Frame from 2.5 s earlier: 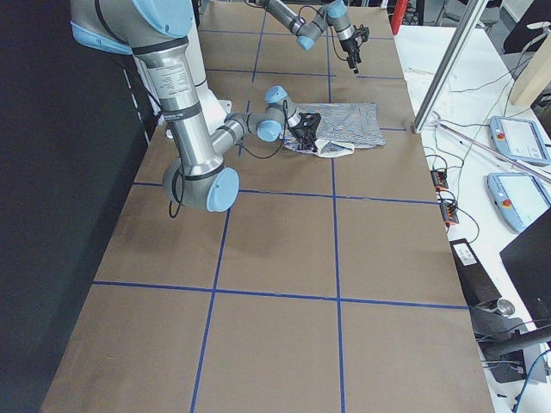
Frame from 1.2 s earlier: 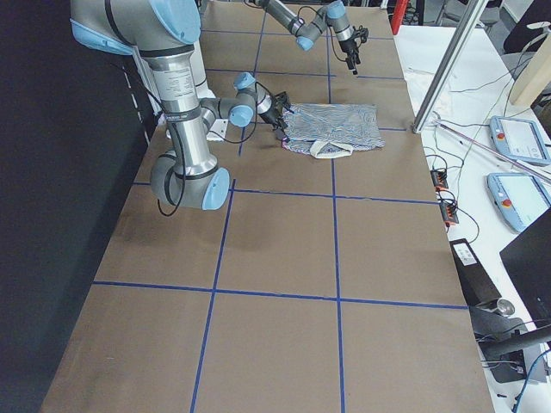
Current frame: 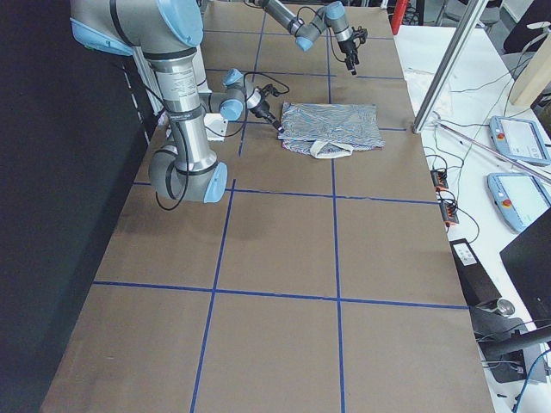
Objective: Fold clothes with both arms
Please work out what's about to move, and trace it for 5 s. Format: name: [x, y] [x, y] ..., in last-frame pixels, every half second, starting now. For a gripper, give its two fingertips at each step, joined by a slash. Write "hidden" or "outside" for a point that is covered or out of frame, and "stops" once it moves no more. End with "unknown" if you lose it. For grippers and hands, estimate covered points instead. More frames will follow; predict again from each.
robot's right gripper: [279, 129]/[283, 133] [279, 130]/[283, 133] [280, 131]/[282, 132] [281, 130]/[283, 131] [284, 128]/[284, 128] [286, 132]/[286, 132] [280, 145]/[281, 146] [278, 135]/[281, 142] [299, 123]/[302, 135] [317, 128]/[318, 133] [322, 133]/[323, 137]

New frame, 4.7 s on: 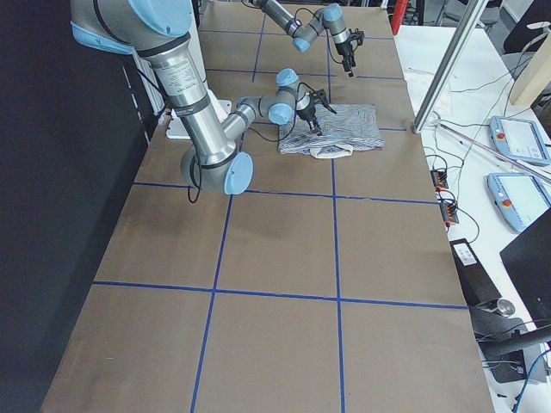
robot's left gripper: [354, 69]/[351, 79] [353, 70]/[351, 79] [353, 70]/[351, 79] [353, 70]/[351, 79] [353, 70]/[351, 79] [353, 70]/[351, 79] [343, 76]/[342, 83] [311, 89]/[311, 93] [295, 101]/[298, 103] [291, 104]/[293, 106] [289, 104]/[292, 106]
robot's right gripper: [319, 131]/[320, 135] [322, 135]/[324, 139] [322, 136]/[323, 139] [323, 138]/[323, 138] [321, 148]/[321, 148] [321, 150]/[322, 154] [318, 139]/[322, 154] [307, 141]/[307, 161] stops

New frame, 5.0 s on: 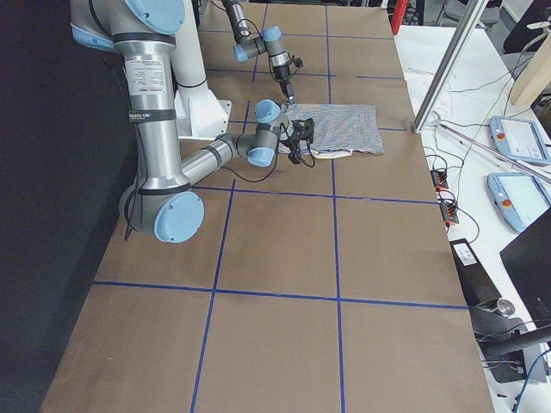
robot's right gripper: [305, 141]/[303, 161] [304, 142]/[303, 161] [305, 142]/[303, 162] [305, 143]/[303, 163] [303, 137]/[298, 154] [292, 129]/[286, 140] [285, 132]/[278, 141] [287, 135]/[280, 143] [289, 139]/[283, 148] stops

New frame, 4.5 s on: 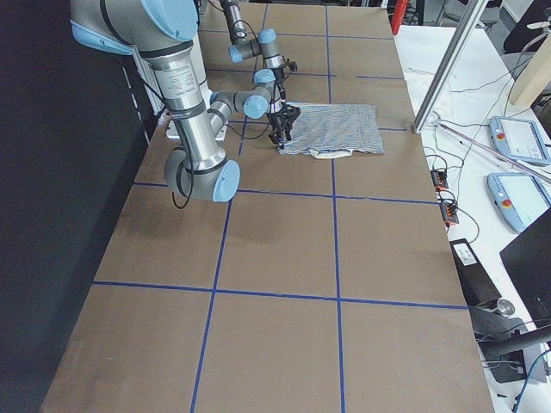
striped shirt with white collar: [331, 130] [331, 130] [331, 130] [324, 127] [316, 123] [299, 122] [292, 122] [297, 123] [300, 123] stops
robot's left gripper: [284, 109]/[284, 109] [284, 109]/[284, 109] [284, 109]/[284, 109] [283, 107]/[283, 107] [273, 84]/[273, 84] [264, 70]/[264, 70] [275, 75]/[275, 75] [293, 75]/[293, 75] [312, 90]/[313, 91] [317, 96]/[317, 97] [317, 98]/[317, 98]
robot's right gripper: [289, 141]/[283, 149] [289, 141]/[283, 148] [287, 144]/[286, 145] [287, 139]/[287, 140] [275, 114]/[274, 115] [260, 107]/[259, 108] [274, 110]/[273, 111] [291, 115]/[291, 116] [306, 124]/[305, 125] [311, 129]/[310, 130] [315, 131]/[314, 132]

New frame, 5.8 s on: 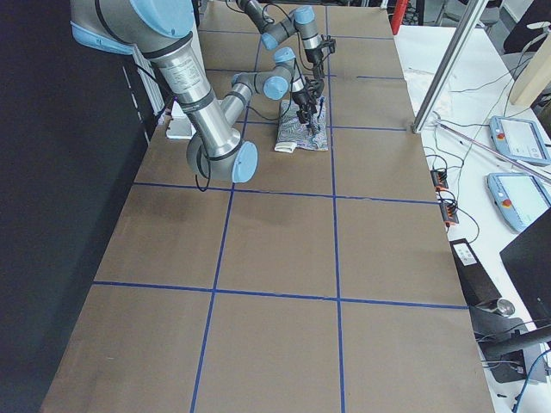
robot's left gripper: [323, 82]/[321, 89] [323, 81]/[321, 89] [323, 81]/[321, 89] [322, 83]/[320, 91] [315, 96]/[315, 105] [309, 103]/[308, 112] [313, 105]/[313, 115] [330, 99]/[331, 110] [347, 86]/[346, 97] [350, 82]/[347, 92] [350, 82]/[347, 91]
robot's right gripper: [316, 114]/[311, 128] [306, 120]/[304, 132] [326, 139]/[324, 149] [350, 148]/[349, 159] [352, 141]/[352, 153] [352, 140]/[352, 153] [351, 142]/[351, 155] [350, 145]/[350, 159] [346, 138]/[346, 152] [319, 117]/[316, 131] [292, 122]/[289, 136]

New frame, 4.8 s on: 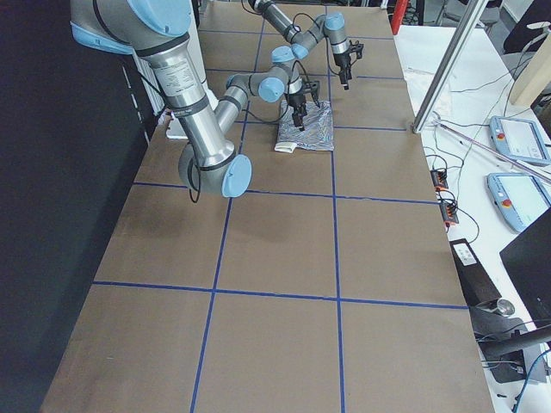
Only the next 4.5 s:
robot's left gripper: [350, 82]/[347, 91] [349, 82]/[347, 91] [349, 82]/[346, 91] [349, 82]/[346, 91] [348, 82]/[345, 91] [344, 78]/[341, 87] [343, 58]/[338, 67] [337, 11]/[329, 22] outside/[309, 5] outside/[299, 4]
robot's right gripper: [298, 120]/[295, 133] [288, 127]/[285, 140] [286, 132]/[284, 145] [286, 135]/[283, 148] [287, 133]/[284, 146] [303, 124]/[302, 139] [324, 142]/[329, 159] [312, 200]/[320, 223] [275, 250]/[274, 277] [263, 254]/[257, 283]

